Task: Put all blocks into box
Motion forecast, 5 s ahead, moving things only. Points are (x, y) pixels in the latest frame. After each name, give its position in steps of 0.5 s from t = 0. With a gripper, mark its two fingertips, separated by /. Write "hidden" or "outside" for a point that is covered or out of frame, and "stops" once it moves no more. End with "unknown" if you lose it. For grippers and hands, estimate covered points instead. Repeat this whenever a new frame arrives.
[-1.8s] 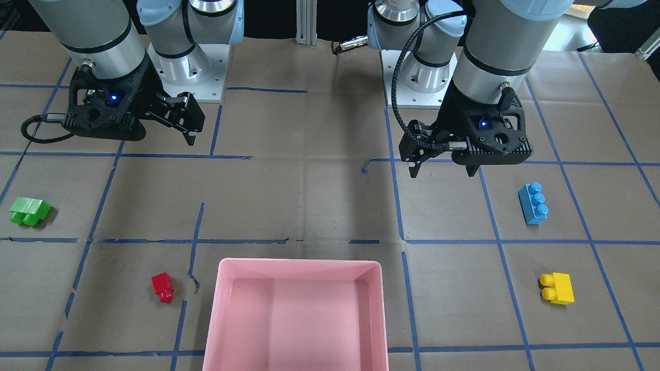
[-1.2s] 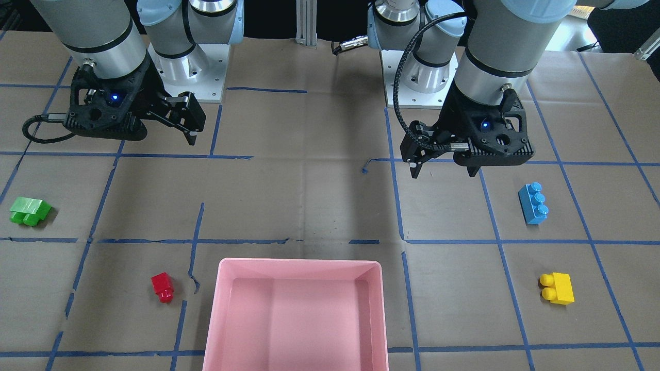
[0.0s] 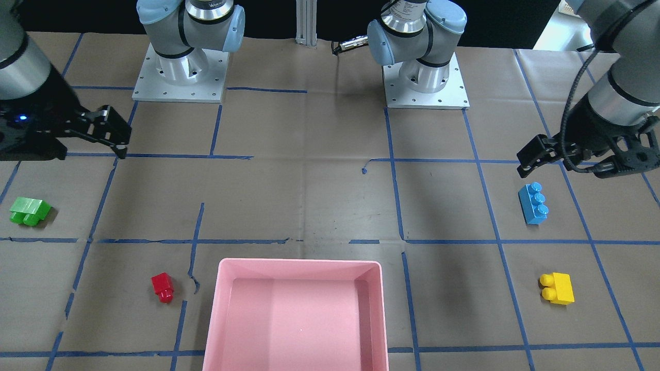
blue block: (533, 203) (533, 203) (533, 203) (533, 203) (545, 210) (556, 218) (533, 242) (440, 300) (352, 317) (324, 315) (324, 315)
green block: (30, 211) (30, 211) (30, 211) (30, 211) (30, 211) (30, 211) (30, 211) (29, 211) (16, 214) hidden hidden
robot's left gripper: (561, 169)/(519, 175) (593, 198)/(551, 194) (581, 215)/(546, 208) (553, 212)/(521, 206) (541, 210)/(523, 206) (558, 221)/(545, 218) (538, 266)/(522, 258) (427, 316)/(412, 303) (343, 313)/(331, 298) (380, 332)/(348, 298) (506, 316)/(463, 290)
robot's right gripper: (127, 156)/(71, 155) (28, 163)/outside outside outside (15, 216)/outside (37, 215)/(0, 209) (41, 213)/(5, 207) (37, 214)/(11, 209) (24, 216)/outside outside outside

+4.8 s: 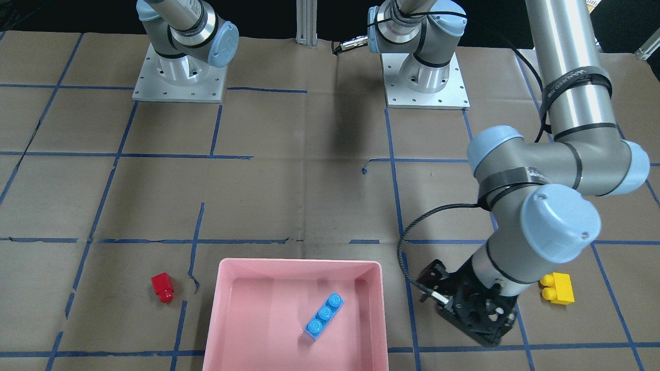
yellow block: (557, 288) (557, 288) (557, 288) (557, 288) (558, 290) (559, 292) (539, 298) (504, 310) (441, 326) (376, 338) (331, 347)
robot's left gripper: (467, 327)/(426, 297) (557, 296)/(514, 279) (579, 290)/(539, 278) (578, 294)/(539, 284) (570, 292)/(534, 282) (564, 292)/(539, 285) (557, 292)/(532, 286) (511, 301)/(483, 301) (435, 324)/(407, 333) (367, 330)/(338, 340) (368, 306)/(324, 318)
robot's right gripper: outside (62, 266)/(18, 262) (228, 281)/(191, 278) (284, 301)/(251, 301) (288, 305)/(241, 305) (233, 284)/(181, 281) (172, 270)/(118, 278) (182, 275)/(136, 291) (189, 284)/(147, 300) (182, 290)/(150, 301) (170, 296)/(154, 301)

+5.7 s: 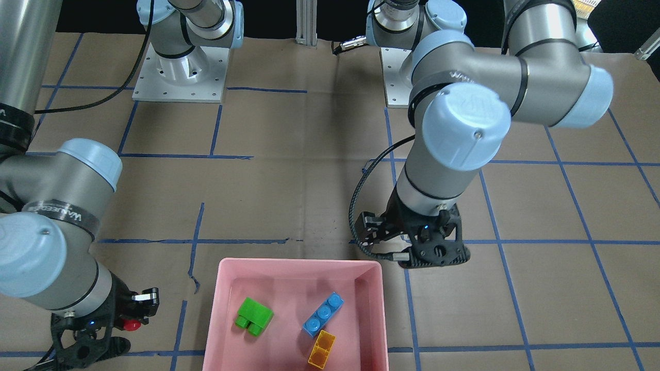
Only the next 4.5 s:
red block: (129, 317) hidden hidden hidden hidden (236, 317) stops
robot's left gripper: (428, 228)/(379, 232) (471, 175)/(418, 178) (482, 152)/(430, 155) (482, 146)/(431, 149) stops
robot's right gripper: (144, 321)/(124, 326) (211, 315)/(191, 317) (282, 317)/(265, 317) (287, 319)/(255, 319) (283, 313)/(237, 312) (283, 307)/(236, 307) (254, 275)/(205, 275) (212, 205)/(159, 203) (204, 156)/(152, 153) (197, 152)/(145, 148)

